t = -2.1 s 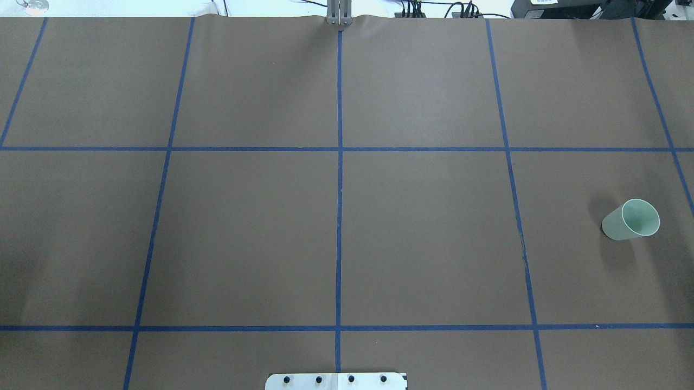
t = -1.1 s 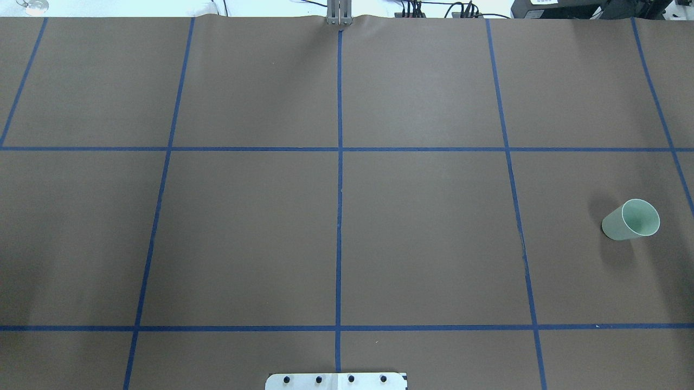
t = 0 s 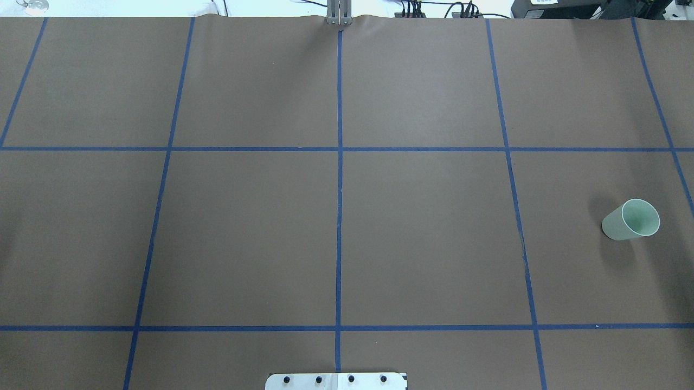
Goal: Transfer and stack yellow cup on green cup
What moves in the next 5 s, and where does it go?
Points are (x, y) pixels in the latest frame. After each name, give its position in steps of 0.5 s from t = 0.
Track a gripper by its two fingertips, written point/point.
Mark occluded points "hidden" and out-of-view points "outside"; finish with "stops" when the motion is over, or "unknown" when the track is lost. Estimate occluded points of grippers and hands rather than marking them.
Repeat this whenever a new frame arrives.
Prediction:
yellow cup: hidden hidden hidden hidden hidden (38, 55) (84, 75) (150, 105) (216, 134) (252, 144) (258, 147)
robot's left gripper: outside outside outside outside outside (10, 36)/(31, 58) (155, 87)/(164, 114) (225, 133)/(229, 162) (243, 134)/(249, 165) (263, 130)/(270, 162) (268, 133)/(275, 166)
robot's right gripper: outside outside outside outside outside outside (638, 89)/(667, 77) (516, 75)/(549, 69) (399, 106)/(441, 109) (314, 153)/(364, 156) (286, 169)/(339, 172)

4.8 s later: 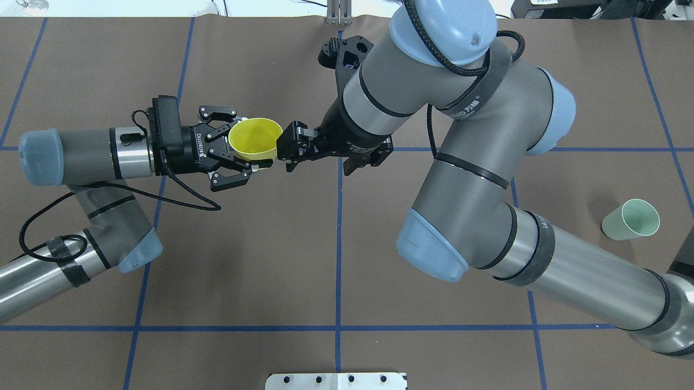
yellow cup: (256, 143) (260, 151) (262, 158) (271, 169) (275, 173) (275, 173) (275, 173) (274, 174) (273, 174) (272, 174) (278, 175)
robot's left gripper: (266, 130)/(273, 162) (270, 138)/(276, 170) (272, 145)/(278, 177) (281, 156)/(286, 189) (286, 158)/(291, 191) stops
robot's right gripper: (292, 166)/(344, 169) (282, 165)/(335, 169) (281, 153)/(332, 157) (281, 147)/(332, 150) (279, 154)/(330, 157) (277, 165)/(328, 167) (279, 168)/(328, 169) (278, 169)/(316, 170) (280, 171)/(312, 172) (291, 173)/(302, 173) (301, 173)/(303, 174)

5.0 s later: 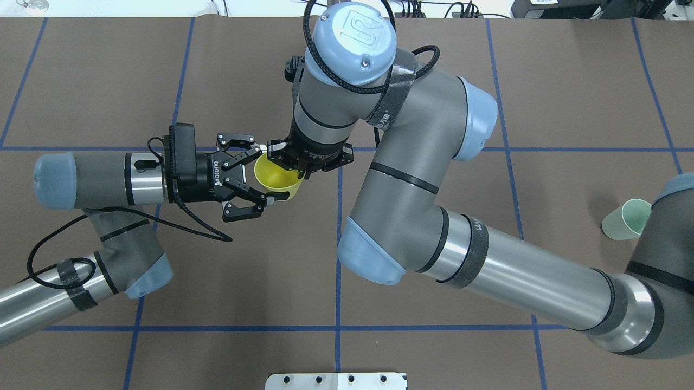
yellow cup: (279, 175) (297, 168) (333, 141) (381, 108) (431, 91) (489, 99) (547, 108) (607, 129) (647, 173) (661, 203) (662, 204)
robot's left gripper: (283, 157)/(289, 195) (279, 153)/(286, 200) (270, 149)/(281, 190) (231, 121)/(252, 153) (150, 109)/(182, 134) (20, 111)/(59, 136) outside outside outside stops
robot's right gripper: (301, 173)/(304, 174) (316, 168)/(318, 168) (355, 141)/(357, 142) (400, 109)/(402, 109) (450, 92)/(452, 92) (503, 89)/(505, 88) (558, 101)/(560, 101) (624, 125)/(625, 125) (664, 171)/(666, 170) (678, 199)/(679, 198) (680, 203)/(681, 202)

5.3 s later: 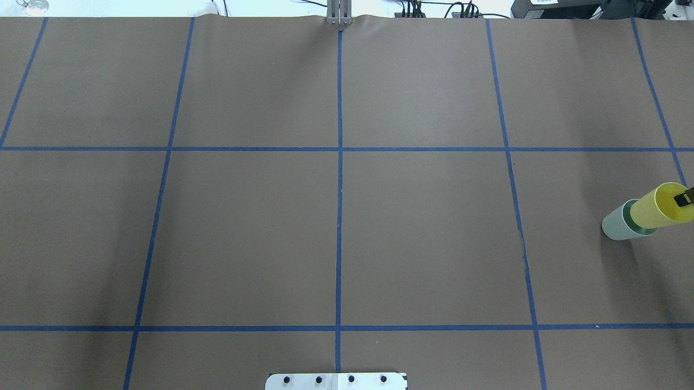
yellow cup: (663, 205) (659, 201) (654, 200) (646, 207) (639, 214) stops
robot's right gripper: (678, 201)/(679, 201) (672, 195)/(673, 194) (671, 194)/(673, 193) (668, 195)/(676, 193) (664, 195)/(681, 189) (686, 177)/outside outside outside outside stops

